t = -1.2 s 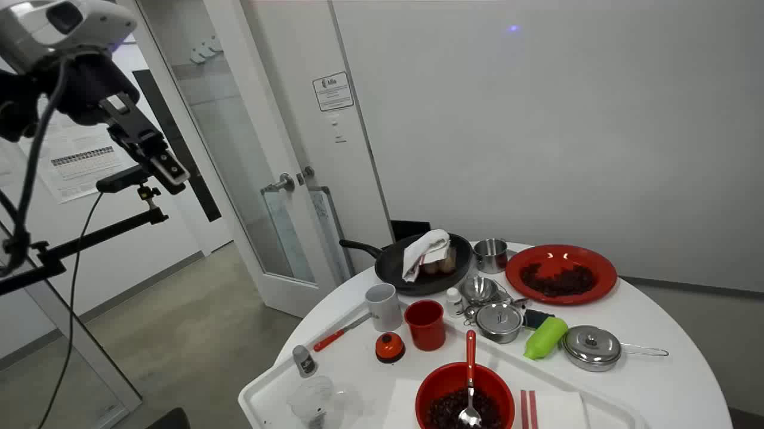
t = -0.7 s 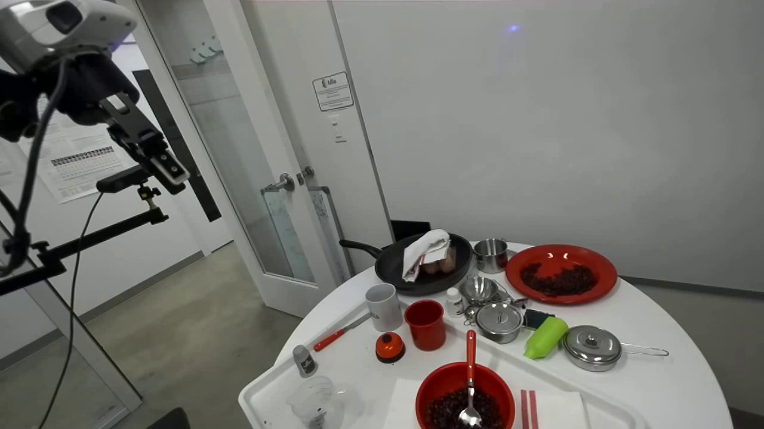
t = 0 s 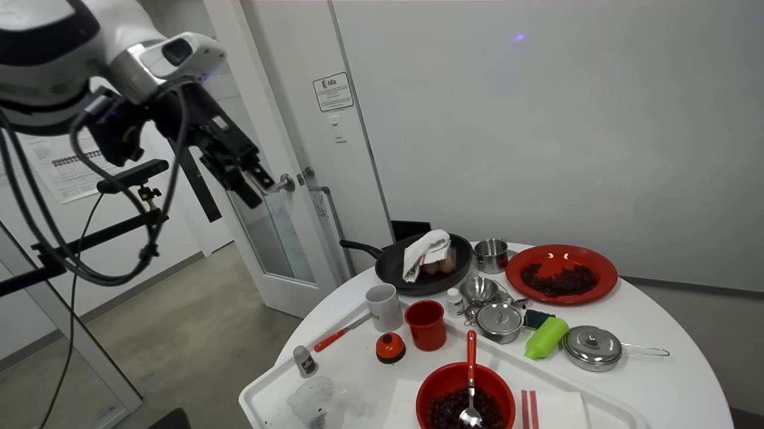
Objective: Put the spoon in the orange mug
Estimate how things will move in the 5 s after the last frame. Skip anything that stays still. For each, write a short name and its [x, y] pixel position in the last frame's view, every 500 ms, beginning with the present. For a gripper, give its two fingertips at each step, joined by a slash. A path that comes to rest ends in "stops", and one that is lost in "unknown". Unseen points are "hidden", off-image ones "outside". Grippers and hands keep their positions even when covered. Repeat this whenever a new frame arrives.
metal spoon with red handle: [470, 383] [470, 383] [470, 383] [470, 383] [470, 383] [470, 383] [470, 383] [464, 384] [454, 385] [453, 383] [449, 373]
gripper: [273, 193]/[259, 206] [373, 235]/[345, 240] [435, 276]/[402, 275] [464, 310]/[429, 304] [477, 344]/[440, 332] [486, 344]/[448, 332] [485, 347]/[449, 336] [478, 359]/[462, 353] [472, 360]/[466, 357] [473, 353]/[467, 350] [471, 339]/[465, 337]

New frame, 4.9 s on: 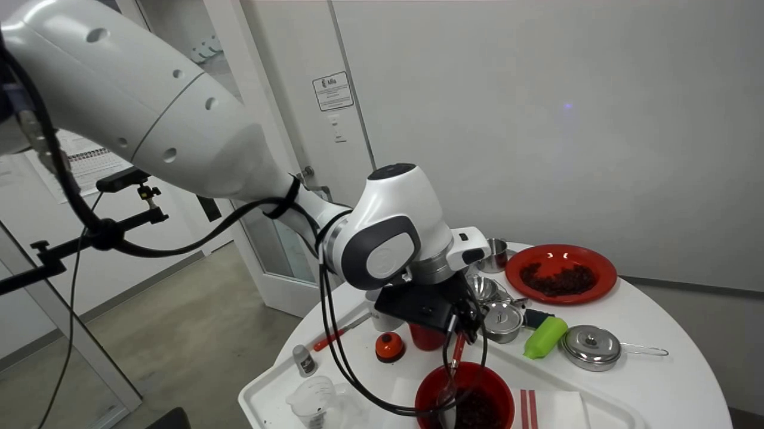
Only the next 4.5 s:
metal spoon with red handle: [452, 381] [440, 351] [428, 321] [412, 290] [403, 275] [406, 280] [411, 292] [409, 297] [412, 302] hidden
gripper: [471, 342]/[466, 340] [465, 323]/[459, 322] [441, 286]/[435, 286] [419, 261]/[414, 262] [400, 244]/[395, 244] [407, 252]/[402, 252] [408, 258]/[402, 258] [401, 264]/[396, 264] [401, 280]/[397, 281] [411, 291]/[406, 292]

